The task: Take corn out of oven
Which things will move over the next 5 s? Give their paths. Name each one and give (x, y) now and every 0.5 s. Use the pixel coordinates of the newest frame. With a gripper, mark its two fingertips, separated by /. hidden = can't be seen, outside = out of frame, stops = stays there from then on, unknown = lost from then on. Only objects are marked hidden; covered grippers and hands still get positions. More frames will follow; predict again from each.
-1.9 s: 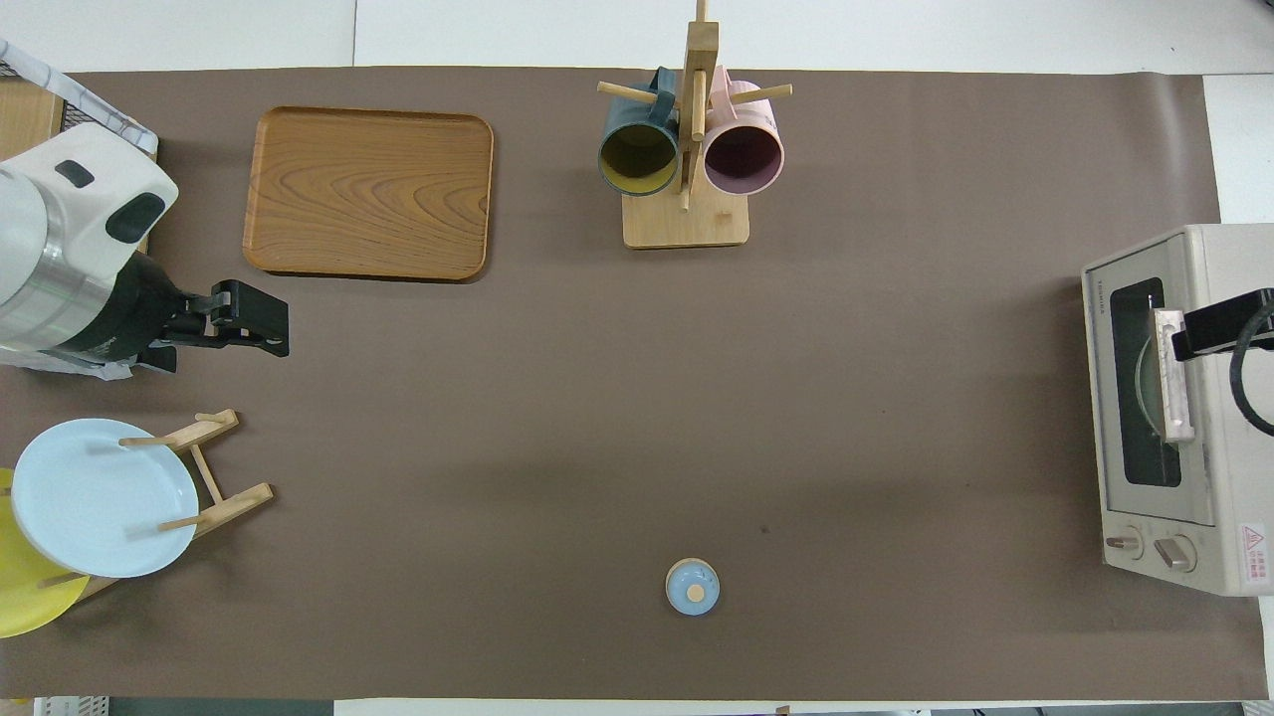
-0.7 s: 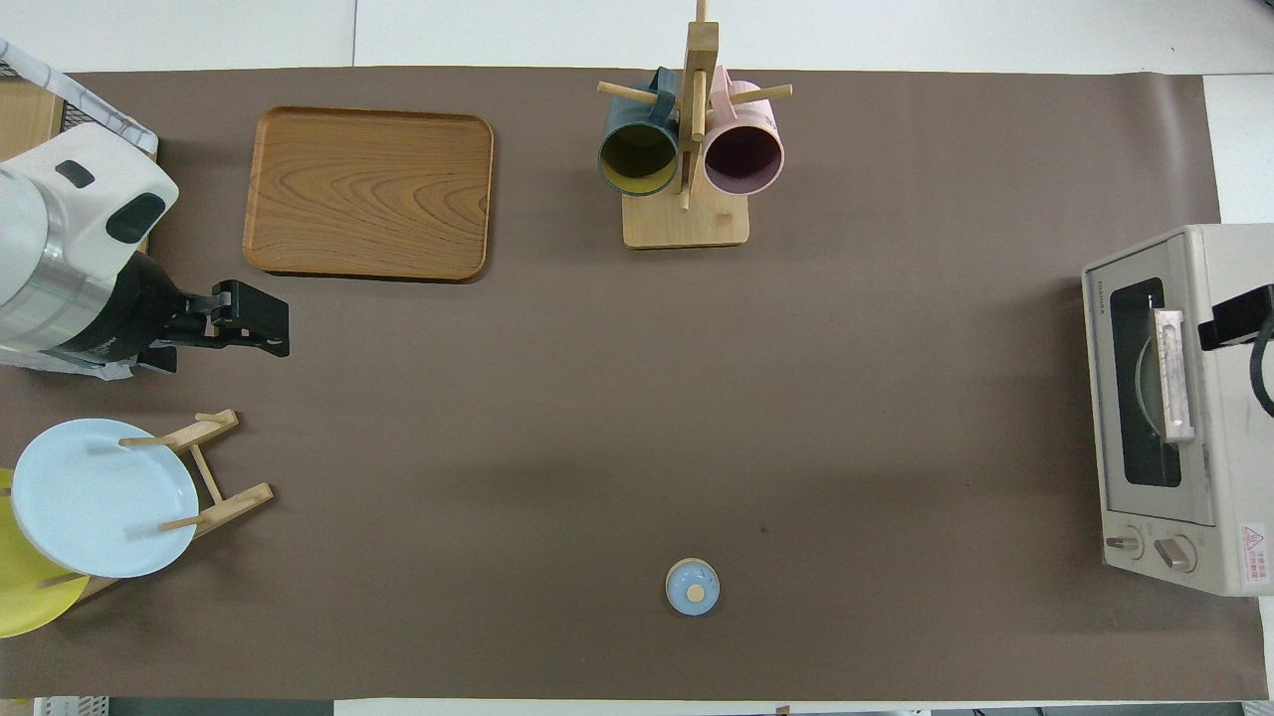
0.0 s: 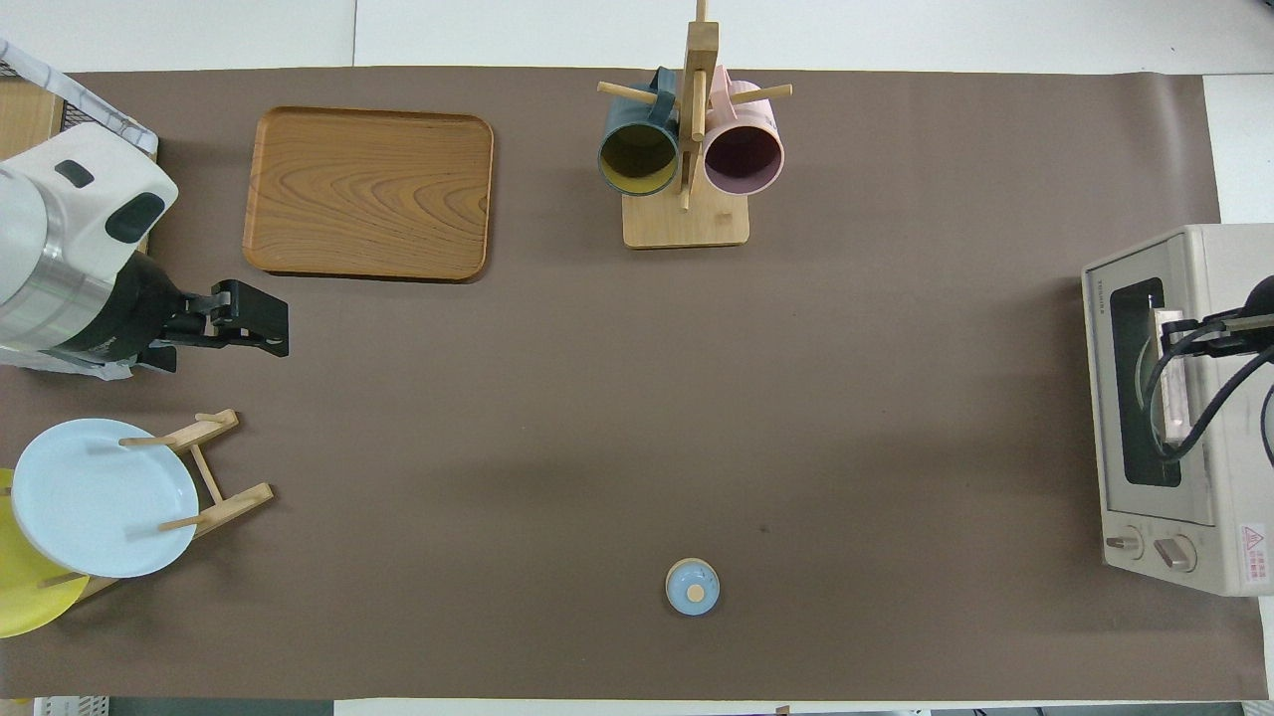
toaster oven door: (1149, 378) (1149, 378) (1149, 378) (1149, 378) (1147, 378) (1132, 379) (1099, 380) (1069, 384) (1049, 387) (1038, 388) (1036, 388)
robot's right gripper: (1175, 345)/(1174, 345) (1186, 361)/(1185, 361) (1182, 368)/(1181, 368) (1177, 371)/(1176, 371) (1179, 370)/(1178, 370) (1159, 370)/(1158, 370) (1080, 370)/(1080, 370) (1022, 366)/(1022, 366) (972, 364)/(971, 364) (964, 365)/(963, 365) (960, 366)/(960, 366)

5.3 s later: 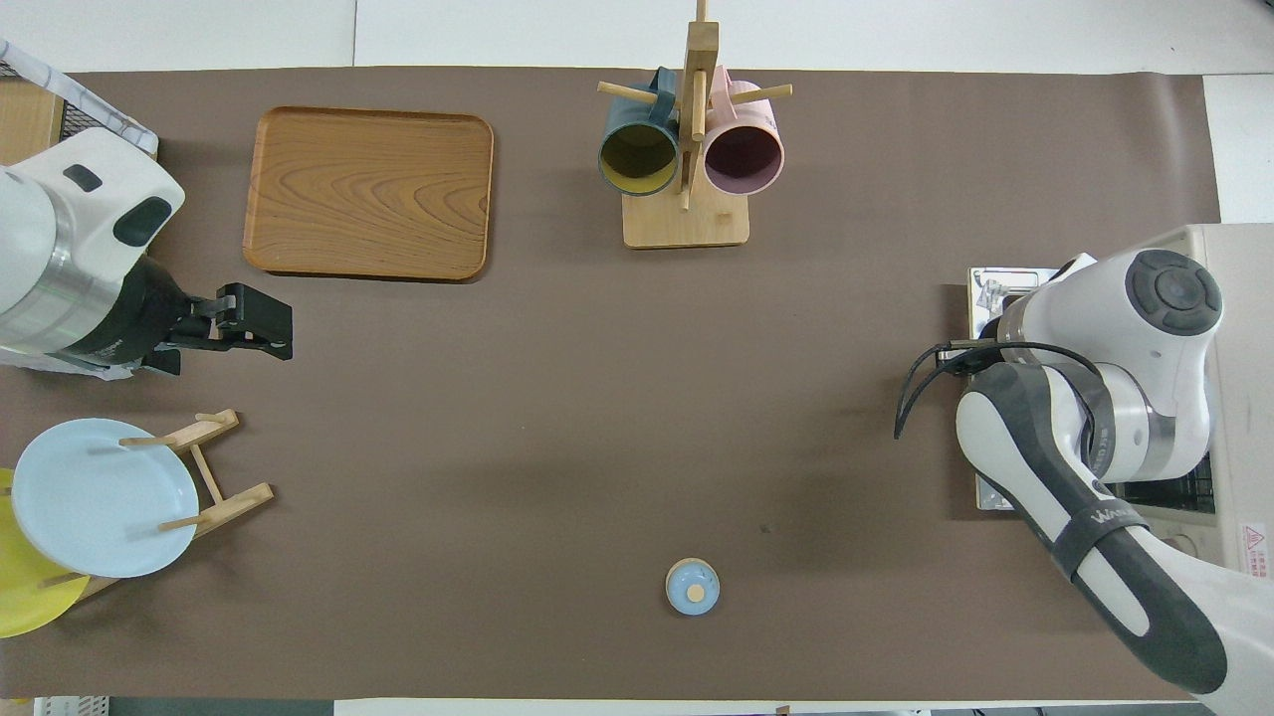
robot's right gripper: (958, 367)/(958, 367) (955, 368)/(954, 368) (951, 368)/(951, 368) (910, 366)/(909, 366) (969, 358)/(952, 357) (1063, 369)/(1035, 368) (1075, 377)/(1044, 377) (1068, 382)/(1038, 384) (1069, 390)/(1040, 392) (1071, 395)/(1051, 397) (1056, 395)/(1053, 395)

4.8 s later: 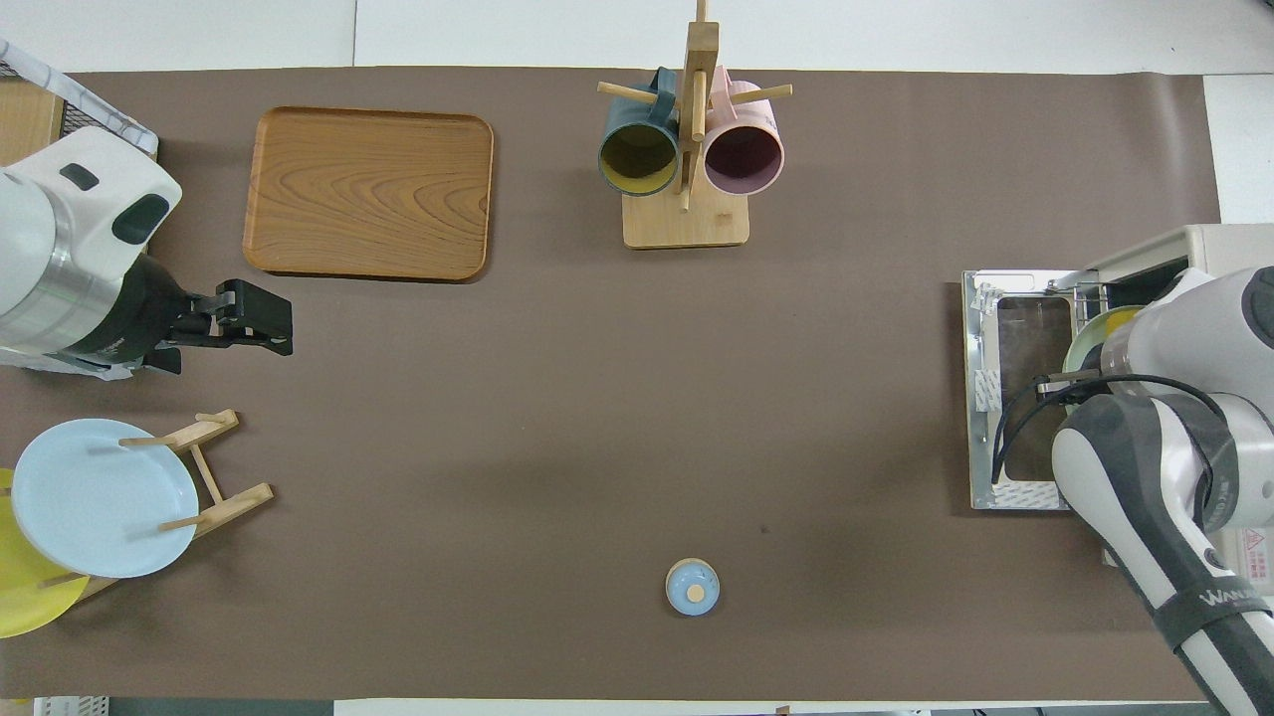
pale green plate: (1139, 382) (1110, 407) (918, 409) (728, 418) (699, 426) (676, 433) stops
yellow corn cob: (1131, 386) hidden (840, 412) (753, 426) (714, 432) (681, 437) hidden (679, 438) stops
robot's left gripper: (276, 336)/(171, 356) (276, 336)/(171, 356) (277, 333)/(172, 353) (281, 325)/(178, 345) (263, 308)/(161, 332) (262, 306)/(160, 330) (277, 308)/(176, 331) (437, 339)/(343, 348) (613, 359)/(531, 357) (695, 375)/(619, 367) (711, 405)/(640, 392)
robot's right gripper: (1065, 395)/(1062, 395) (987, 397)/(985, 397) (830, 400)/(827, 400) (651, 413)/(649, 413) (605, 417)/(603, 417) (611, 420)/(591, 417) (719, 373)/(694, 375) (872, 371)/(871, 371) (945, 377)/(945, 377) (947, 372)/(947, 372) (956, 375)/(956, 375)

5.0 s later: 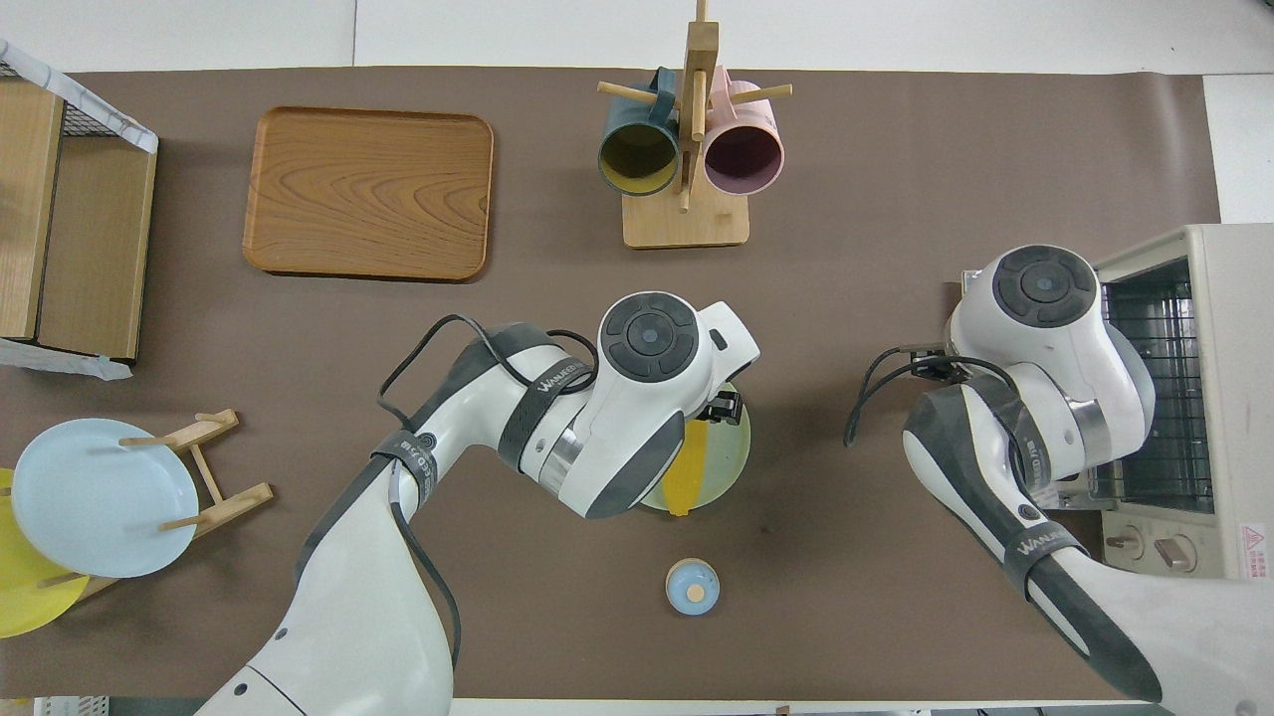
toaster oven door: (1031, 390) (1031, 390) (1031, 390) (1067, 383) (1129, 379) (1148, 378) stops
yellow corn cob: (689, 440) (688, 440) (675, 445) (601, 372) (479, 276) (400, 227) (390, 199) (392, 192) (392, 187) (394, 183) (410, 179)
robot's left gripper: (711, 404)/(640, 391) (707, 412)/(639, 400) (690, 412)/(653, 407) (639, 344)/(598, 347) (479, 236)/(440, 247) (410, 188)/(373, 197) (398, 158)/(362, 164) (406, 161)/(371, 167) (405, 159)/(370, 164) (407, 152)/(372, 158) (394, 136)/(321, 147)
robot's right gripper: (956, 375)/(956, 375) (957, 375)/(957, 375) (957, 376)/(957, 376) (1014, 371)/(1013, 371) (1147, 364)/(1146, 364) (1181, 381)/(1180, 381) (1176, 373)/(1173, 373) (1194, 364)/(1140, 368) (1206, 338)/(1105, 346) (1213, 334)/(1110, 341) (1231, 332)/(1126, 333)

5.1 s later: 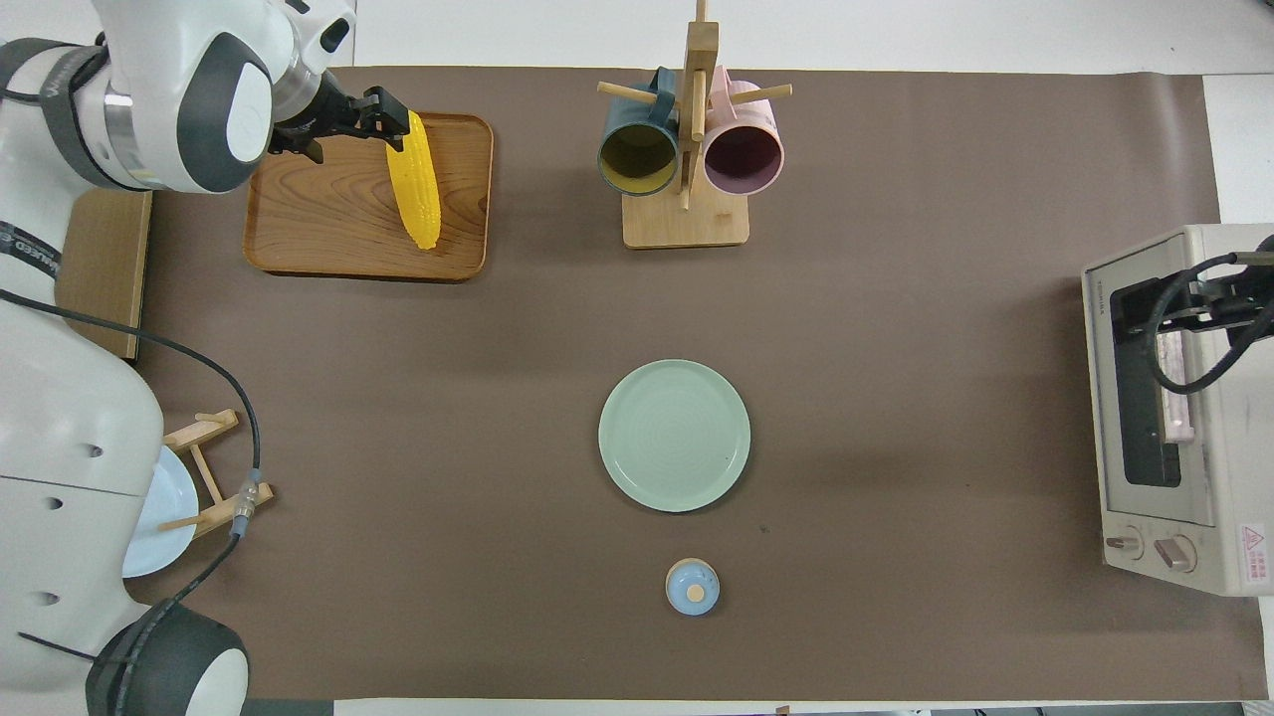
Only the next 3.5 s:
robot's left gripper: (389, 134)/(315, 146) (325, 179)/(236, 193) (266, 284)/(162, 300) (238, 364)/(125, 382) (264, 376)/(153, 389) (268, 382)/(155, 395) (259, 377)/(145, 392) (261, 368)/(148, 382)
robot's right gripper: (1232, 333)/(1126, 331) (1250, 327)/(1141, 324) stops

